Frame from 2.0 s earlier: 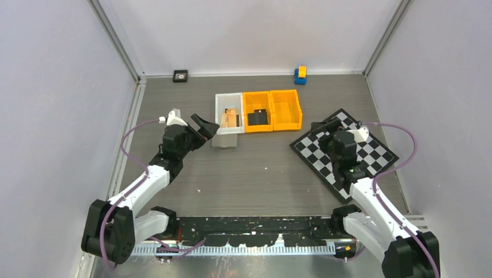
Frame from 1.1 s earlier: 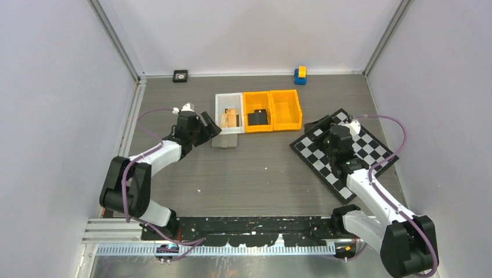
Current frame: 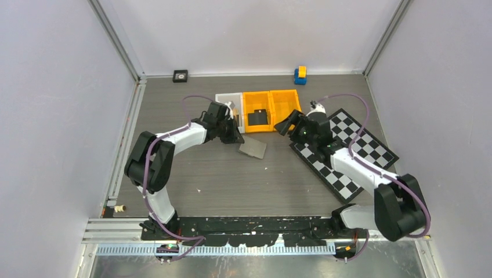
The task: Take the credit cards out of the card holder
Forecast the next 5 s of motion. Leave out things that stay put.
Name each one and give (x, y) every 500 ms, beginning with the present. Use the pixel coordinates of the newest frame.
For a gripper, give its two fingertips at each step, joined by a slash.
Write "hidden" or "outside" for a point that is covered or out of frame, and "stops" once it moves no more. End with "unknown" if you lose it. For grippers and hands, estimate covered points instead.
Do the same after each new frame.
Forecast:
grey card holder: (253, 148) (253, 150) (251, 148) (249, 149) (247, 149) hidden hidden (257, 136) (257, 129) (256, 124) (257, 122)
robot's left gripper: (243, 141)/(243, 141) (243, 143)/(244, 143) (242, 141)/(243, 140) (242, 142)/(242, 142) (241, 143)/(241, 143) (243, 144)/(243, 143) (243, 141)/(247, 140) (232, 137)/(241, 133) (240, 131)/(246, 128) (243, 129)/(248, 126) (247, 125)/(248, 124)
robot's right gripper: (277, 126)/(289, 132) (260, 133)/(276, 135) (257, 142)/(274, 138) (253, 147)/(269, 140) (245, 157)/(261, 145) (244, 161)/(258, 147) (251, 149)/(252, 149) (262, 141)/(263, 141) (264, 128)/(264, 128) (260, 125)/(261, 125) (262, 122)/(262, 123)

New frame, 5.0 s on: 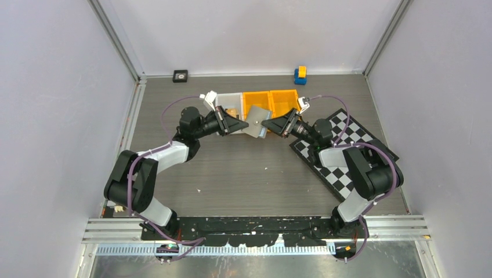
grey card holder: (257, 122) (257, 131) (252, 135) (248, 135) (245, 133) (244, 132) (246, 133) (250, 142) (252, 144) (253, 143) (253, 140)
robot's left gripper: (248, 125)/(248, 125) (250, 134)/(250, 134) (245, 138)/(245, 138) (240, 136)/(241, 136) (237, 134)/(237, 134) (236, 134)/(236, 134) (239, 134)/(240, 134) (234, 135)/(246, 134) (235, 143)/(251, 143) (237, 143)/(251, 143) (240, 145)/(247, 145)
robot's right gripper: (262, 122)/(262, 124) (257, 128)/(265, 131) (252, 137)/(260, 139) (249, 135)/(259, 137) (261, 141)/(272, 143) (256, 138)/(267, 140) (256, 139)/(263, 141) (261, 141)/(262, 141) stops

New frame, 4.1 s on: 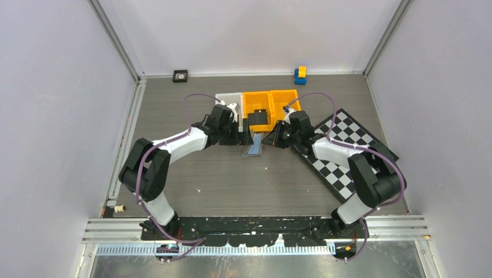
grey card holder: (253, 144) (253, 142) (253, 139) (253, 137) (253, 134) (253, 132) (253, 129) (253, 127) (253, 124) (253, 122) (253, 119)
robot's left gripper: (236, 142)/(253, 142) (237, 144)/(251, 144) (240, 145)/(246, 145) (241, 144)/(244, 144) (237, 146)/(244, 145) (235, 142)/(247, 143) (238, 143)/(240, 143) (237, 142)/(238, 141) (243, 128)/(244, 128) (247, 124)/(247, 124) (247, 125)/(248, 124)
robot's right gripper: (263, 142)/(264, 142) (263, 139)/(263, 139) (264, 138)/(266, 139) (262, 140)/(278, 145) (263, 144)/(279, 148) (259, 145)/(273, 148) (260, 147)/(271, 148) (260, 144)/(277, 148) (259, 134)/(269, 139) (259, 128)/(267, 134) (261, 126)/(267, 132)

